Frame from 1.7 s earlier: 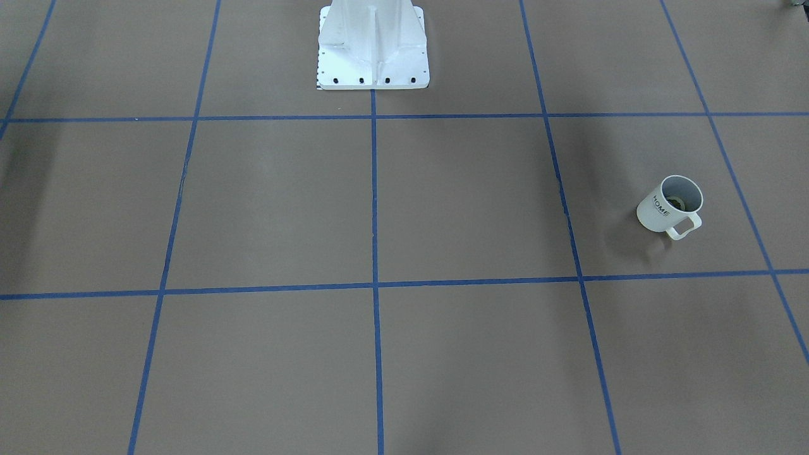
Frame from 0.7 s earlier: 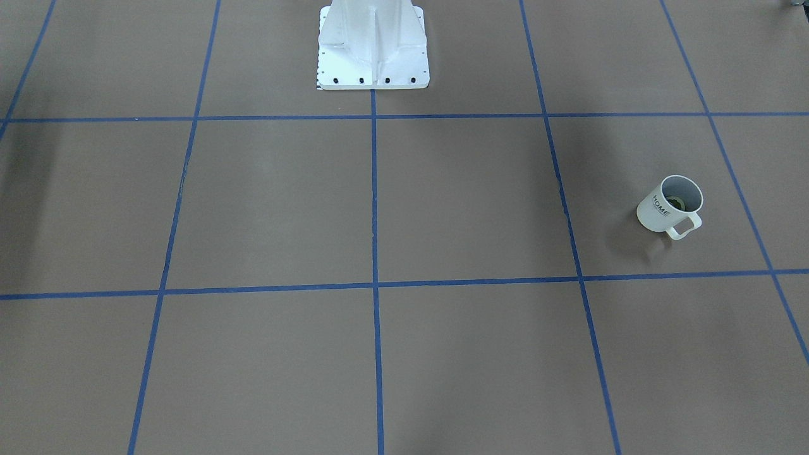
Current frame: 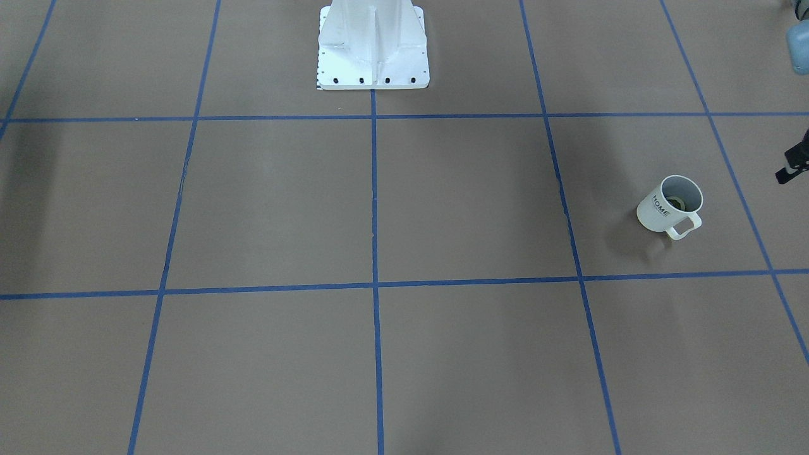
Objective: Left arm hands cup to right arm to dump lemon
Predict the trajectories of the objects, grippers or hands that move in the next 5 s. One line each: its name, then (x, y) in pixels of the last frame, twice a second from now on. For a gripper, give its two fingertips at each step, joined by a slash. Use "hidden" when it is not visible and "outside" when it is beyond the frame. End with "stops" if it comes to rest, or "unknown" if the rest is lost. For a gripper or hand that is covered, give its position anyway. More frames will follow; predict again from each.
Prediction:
white HOME mug: (669, 207) (669, 207) (669, 207) (668, 207) (664, 207) (660, 207) (654, 226) (616, 241) (549, 251) (493, 255) (439, 258)
yellow-green lemon: (674, 206) (674, 206) (674, 206) (673, 206) (669, 206) (665, 206) (658, 225) (619, 240) (551, 250) (493, 254) (438, 258)
robot's left gripper: outside/(782, 181) (758, 190)/(716, 192) (726, 191)/(685, 193) (716, 193)/(675, 195) (699, 197)/(675, 199) (680, 201)/(678, 201) (684, 218)/(682, 218) (649, 236)/(647, 237) (560, 237)/(559, 238) (504, 249)/(502, 251) (441, 245)/(440, 246)
robot's right gripper: outside outside outside outside outside outside outside (47, 255)/outside (197, 247)/(143, 277) (270, 202)/(225, 242) (327, 188)/(284, 222)

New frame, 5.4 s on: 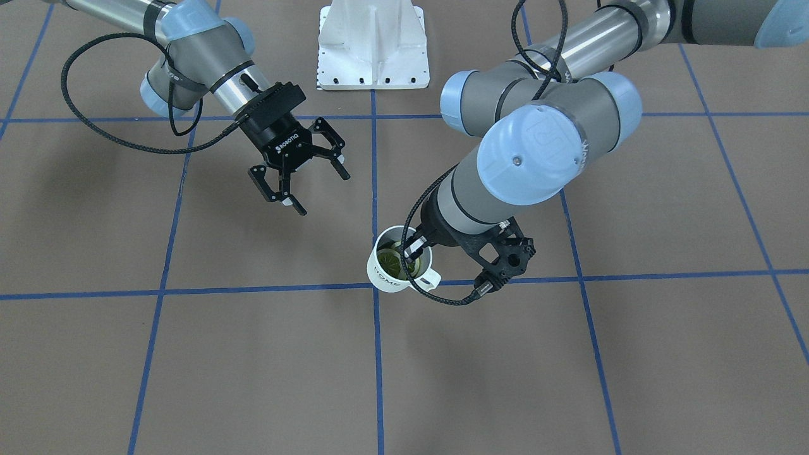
white HOME mug: (401, 260) (368, 237) (353, 220) (346, 211) (340, 203) (335, 197) (335, 195) (332, 195) (246, 224) (32, 296) hidden
yellow-green lemon: (398, 260) (366, 238) (351, 222) (343, 213) (337, 205) (333, 198) (334, 196) (332, 197) (245, 225) (26, 293) hidden
robot's left gripper: (417, 243)/(415, 245) (385, 222)/(383, 223) (370, 205)/(368, 206) (360, 194)/(358, 195) (354, 186)/(353, 187) (352, 182)/(350, 183) (352, 179)/(346, 182) (373, 170)/(329, 191) (409, 190)/(360, 215) (435, 209)/(387, 235) (444, 214)/(397, 241)
robot's right gripper: (345, 181)/(305, 214) (347, 182)/(307, 215) (347, 183)/(307, 216) (347, 184)/(307, 216) (350, 185)/(310, 218) (351, 187)/(311, 220) (353, 188)/(316, 219) (351, 191)/(315, 220) (285, 232)/(240, 257) (72, 298)/(2, 311) outside

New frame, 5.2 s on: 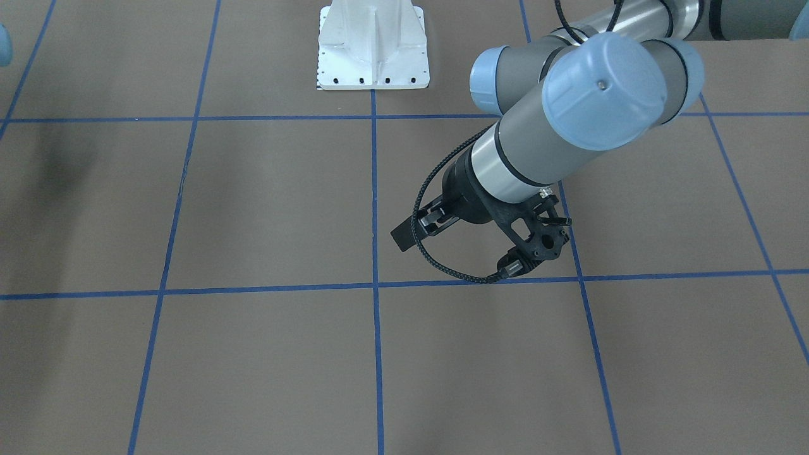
robot's left gripper: (450, 216)/(403, 243) (465, 225)/(416, 249) (467, 227)/(418, 251) (470, 228)/(421, 252) (477, 229)/(428, 253) (483, 230)/(435, 256) (483, 231)/(434, 256) (481, 230)/(432, 255) (479, 229)/(429, 254) (476, 227)/(425, 252) (470, 224)/(418, 249)

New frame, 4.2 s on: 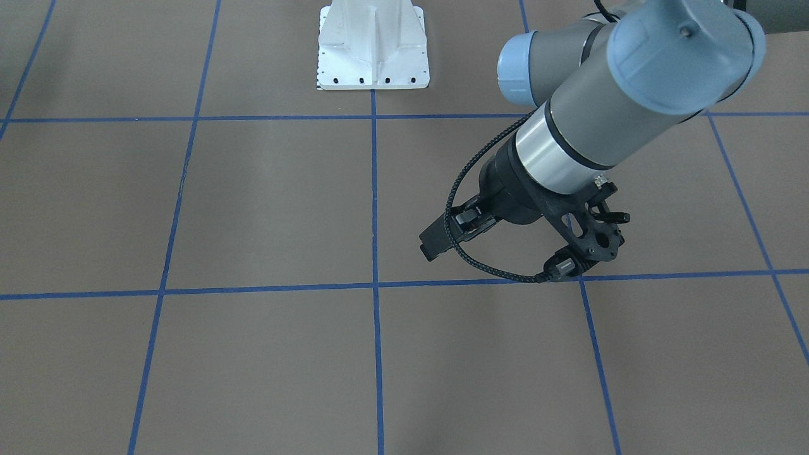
robot's left gripper: (478, 228)/(428, 253) (473, 226)/(422, 251) (469, 224)/(418, 250) (466, 224)/(415, 250) (466, 224)/(414, 250) (466, 224)/(414, 250) (464, 225)/(412, 250) (462, 225)/(410, 250) (463, 226)/(412, 250) (473, 232)/(423, 254) (479, 234)/(428, 254)

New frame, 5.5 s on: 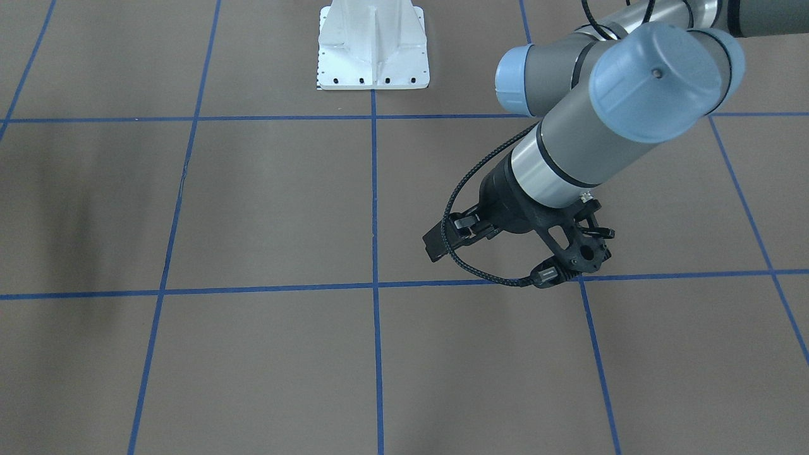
white HOME mug: hidden hidden hidden (269, 238) (279, 235) (288, 231) stops
robot's left gripper: (484, 235)/(432, 254) (482, 233)/(431, 252) (464, 225)/(412, 242) (424, 209)/(369, 218) (399, 197)/(344, 200) (384, 207)/(330, 204) (371, 214)/(318, 208) (358, 221)/(311, 217) (343, 222)/(304, 218) (334, 220)/(307, 217) (330, 221)/(312, 219)
robot's right gripper: outside (110, 331)/(36, 348) (247, 277)/(189, 286) (296, 244)/(244, 250) (307, 241)/(256, 246) stops

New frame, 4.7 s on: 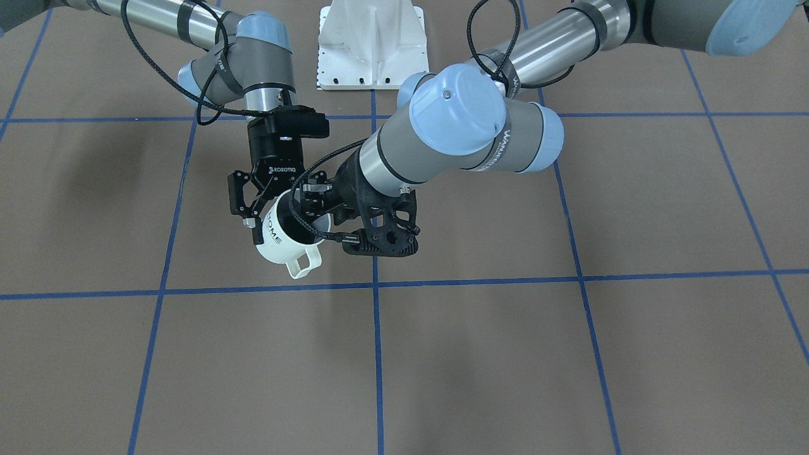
white HOME mug: (292, 230) (292, 230) (292, 230) (294, 233) (300, 242) (322, 268) (451, 343) (580, 396) (651, 363) (710, 260) (691, 221)
robot's left gripper: (332, 220)/(309, 217) (329, 223)/(313, 221) (321, 228)/(319, 227) (322, 228)/(320, 228) (328, 235)/(326, 235) (369, 277)/(366, 277) (487, 343)/(485, 344) (634, 389)/(632, 390) (730, 350)/(727, 351) (740, 256)/(738, 256) (730, 203)/(728, 203)
robot's right gripper: (308, 241)/(259, 247) (309, 241)/(259, 246) (309, 241)/(258, 247) (311, 239)/(255, 245) (308, 240)/(253, 245) (308, 240)/(252, 245) (286, 261)/(228, 272) (172, 319)/(100, 342) (52, 313)/outside (0, 265)/outside outside

